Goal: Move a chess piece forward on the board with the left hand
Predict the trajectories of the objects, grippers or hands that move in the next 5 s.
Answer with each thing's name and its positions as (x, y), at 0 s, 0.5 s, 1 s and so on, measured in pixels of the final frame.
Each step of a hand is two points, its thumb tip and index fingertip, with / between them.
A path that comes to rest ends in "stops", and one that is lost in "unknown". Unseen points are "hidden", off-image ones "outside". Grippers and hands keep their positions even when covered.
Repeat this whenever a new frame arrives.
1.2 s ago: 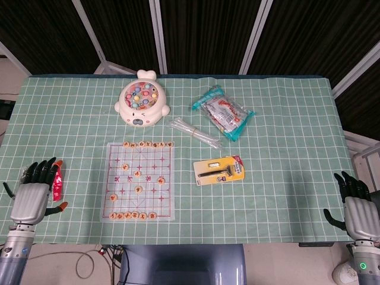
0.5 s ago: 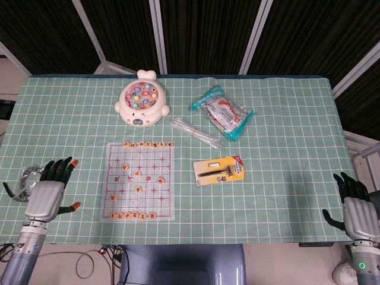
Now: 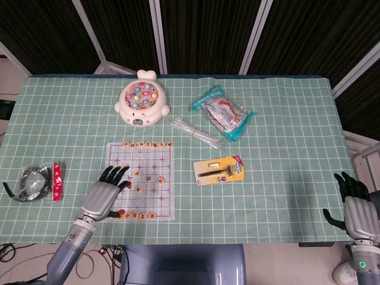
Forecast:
round wooden chess piece: (152, 216) (152, 216) (152, 216) (152, 216) (152, 216) (152, 216) (152, 215) (151, 212) (146, 205) (137, 202) (133, 200)
left robot hand: (124, 211)/(130, 186) (140, 215)/(143, 199) (146, 219)/(148, 208) (149, 221)/(152, 210) (150, 221)/(154, 210) (151, 221)/(154, 210) (151, 220)/(154, 210) (150, 216)/(153, 207) (145, 210)/(148, 201) (137, 207)/(138, 198) (133, 204)/(134, 196)

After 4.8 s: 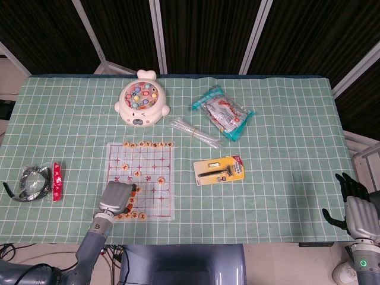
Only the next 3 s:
left robot hand: (131, 204)/(132, 197) (135, 204)/(137, 196) (136, 203)/(138, 195) (136, 202)/(138, 195) (137, 203)/(138, 193) (141, 201)/(143, 187) (104, 199)/(102, 168)

